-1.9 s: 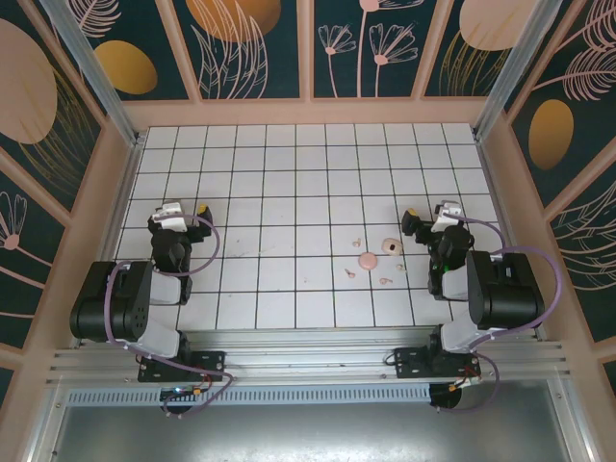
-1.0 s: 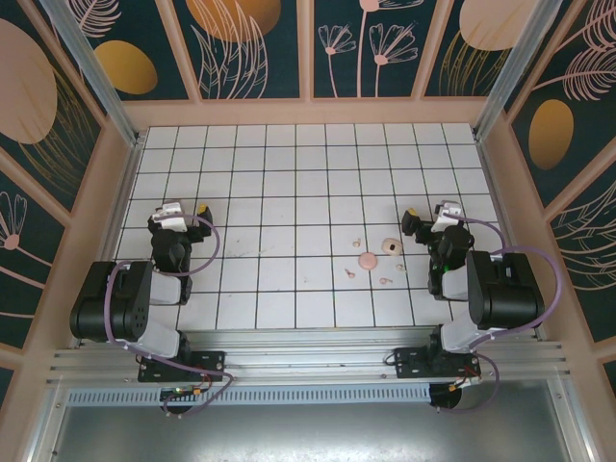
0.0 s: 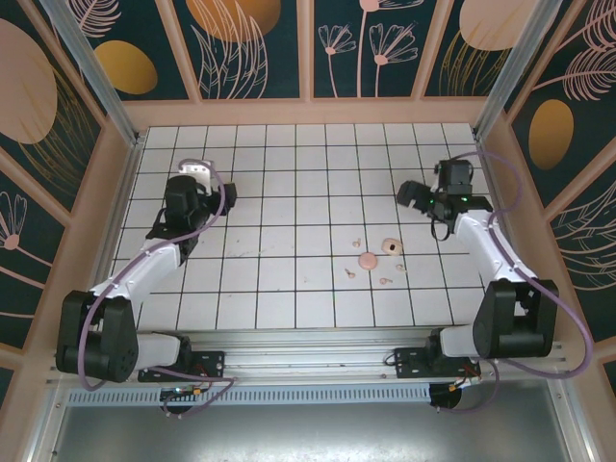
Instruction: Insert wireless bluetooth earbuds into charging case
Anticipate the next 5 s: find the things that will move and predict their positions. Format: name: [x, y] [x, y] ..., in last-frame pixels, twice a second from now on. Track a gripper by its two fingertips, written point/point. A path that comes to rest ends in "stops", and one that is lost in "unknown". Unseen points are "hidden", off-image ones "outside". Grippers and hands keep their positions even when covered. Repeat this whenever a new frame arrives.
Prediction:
beige earbud charging case: [392, 246] [392, 246] [392, 246] [392, 246] [391, 244] hidden hidden [319, 178] [305, 181] [298, 182] [296, 183]
robot's left gripper: [209, 183]/[229, 183] [232, 209]/[249, 210] [233, 211]/[250, 212] [234, 212]/[251, 213] [245, 208]/[257, 209] [270, 179]/[280, 185] [278, 184]/[287, 193] [286, 185]/[295, 197] [294, 180]/[303, 192] stops
robot's right gripper: [404, 197]/[436, 207] [385, 238]/[410, 246] [383, 242]/[406, 249] [383, 247]/[402, 253] [379, 226]/[395, 231] [344, 183]/[356, 187] [327, 176]/[337, 179] [317, 171]/[324, 173] [299, 180]/[305, 183] [296, 177]/[301, 180] [293, 180]/[297, 183]

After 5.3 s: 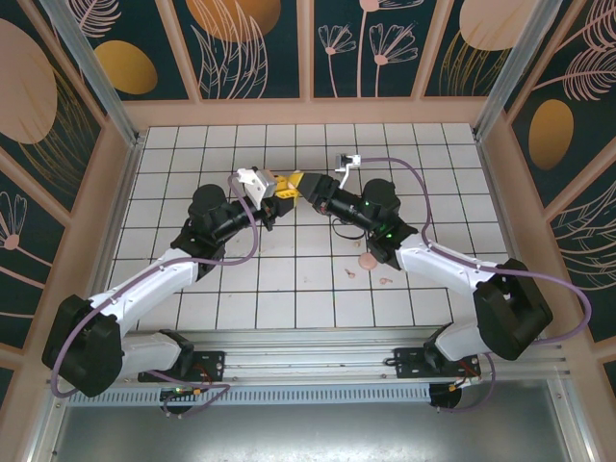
beige earbud charging case: [295, 184] [311, 192] [322, 194] [323, 195] [324, 195] [325, 195] [323, 199] [319, 204] [319, 204] [321, 201] [321, 213]
robot's left gripper: [294, 183]/[299, 189] [312, 192]/[314, 198] [320, 199]/[320, 205] [320, 197]/[320, 203] [320, 198]/[320, 205] [313, 191]/[317, 211] [311, 197]/[314, 218] [314, 204]/[315, 217] [313, 207]/[314, 213] [314, 202]/[314, 209] [315, 214]/[316, 219]
robot's right gripper: [292, 179]/[297, 183] [330, 171]/[344, 165] [336, 193]/[341, 171] [331, 205]/[331, 187] [328, 202]/[327, 195] [333, 199]/[335, 192] [324, 210]/[325, 204] [324, 211]/[324, 204] [323, 214]/[324, 202] [331, 204]/[335, 188] [342, 192]/[349, 175]

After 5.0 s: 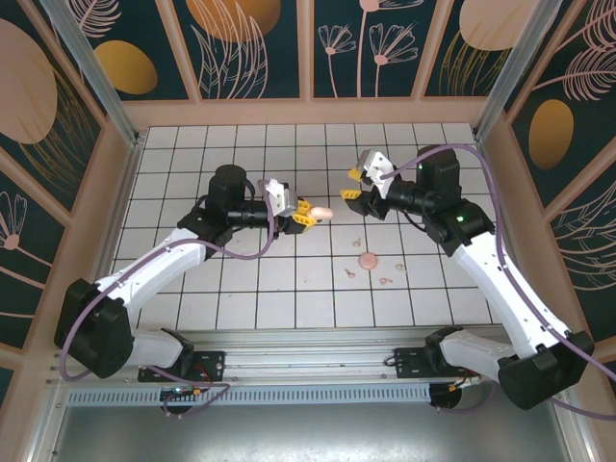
robot's right gripper: [342, 192]/[349, 175] [334, 212]/[338, 191] [328, 218]/[329, 201] [329, 213]/[329, 206] [324, 214]/[325, 208] [324, 216]/[325, 199] [323, 217]/[325, 196] [322, 218]/[324, 199] [323, 213]/[323, 206] [323, 213]/[323, 205] [322, 215]/[324, 199]

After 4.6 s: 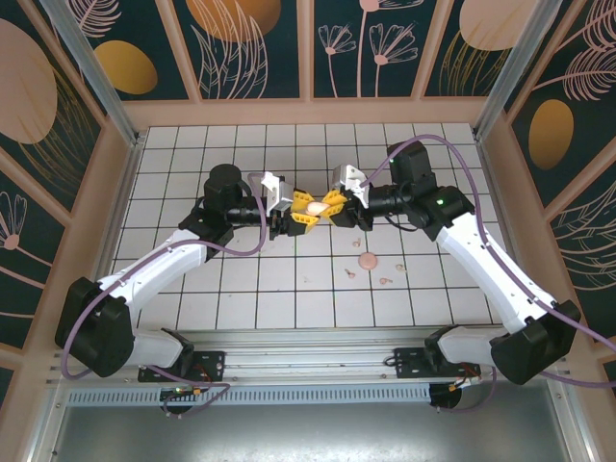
robot's left gripper: [318, 207]/[319, 219] [318, 209]/[319, 216] [318, 208]/[319, 215] [318, 210]/[318, 216] [317, 209]/[318, 215] [310, 221]/[312, 227] stops
robot's right gripper: [323, 212]/[323, 205] [323, 214]/[324, 197] [327, 207]/[330, 189] [329, 203]/[333, 186] [333, 201]/[339, 181] [353, 204]/[367, 197] [395, 246]/[411, 251] [396, 253]/[411, 260] [394, 260]/[407, 266] [385, 263]/[397, 269] [393, 257]/[403, 261]

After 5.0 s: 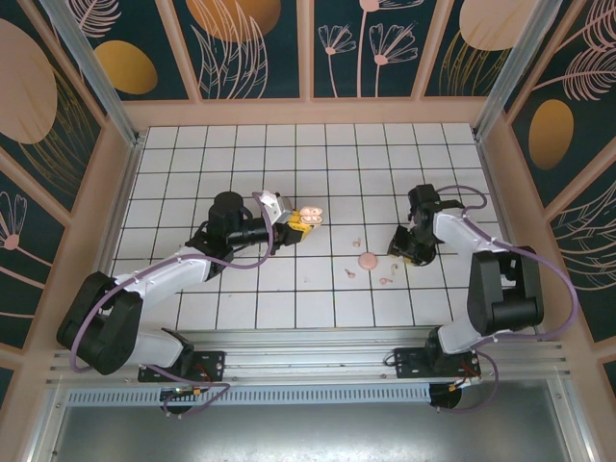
beige earbud charging case: [311, 216] [311, 216] [310, 216] [310, 215] [308, 212] [306, 208] [307, 203] stops
beige earbud: [394, 269] [393, 269] [393, 268] [393, 266] [369, 235] [341, 205] [320, 193] [318, 196] [317, 196] stops
robot's left gripper: [308, 221]/[310, 226] [308, 222]/[310, 227] [308, 222]/[310, 227] [308, 221]/[310, 227] [302, 216]/[304, 221] [304, 214]/[307, 219] [306, 208]/[309, 213] stops
robot's right gripper: [393, 256]/[403, 260] [390, 264]/[399, 267] [390, 264]/[397, 267] [393, 264]/[397, 265] [385, 229]/[389, 231] [346, 195]/[350, 197] [321, 188]/[325, 189] [320, 190]/[323, 191] [321, 190]/[324, 192] [320, 192]/[323, 193] [318, 195]/[322, 196]

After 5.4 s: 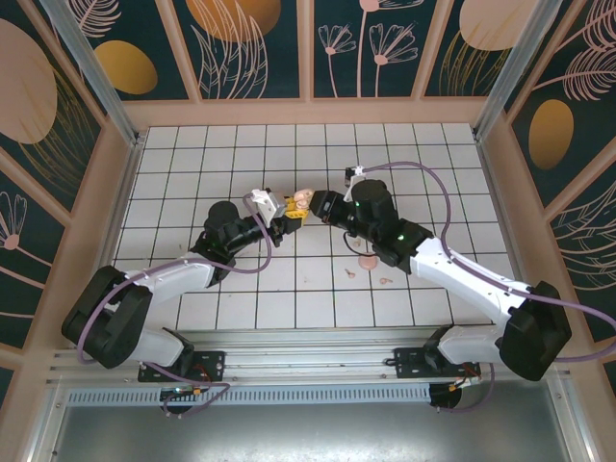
robot's right gripper: [311, 198]/[319, 200] [316, 190]/[328, 193] [325, 189]/[328, 190] [319, 195]/[320, 196] [313, 196]/[315, 197] [309, 198]/[313, 199] [320, 192]/[325, 194] [312, 194]/[316, 195] [310, 194]/[315, 195] [314, 198]/[319, 197] [322, 202]/[326, 194]

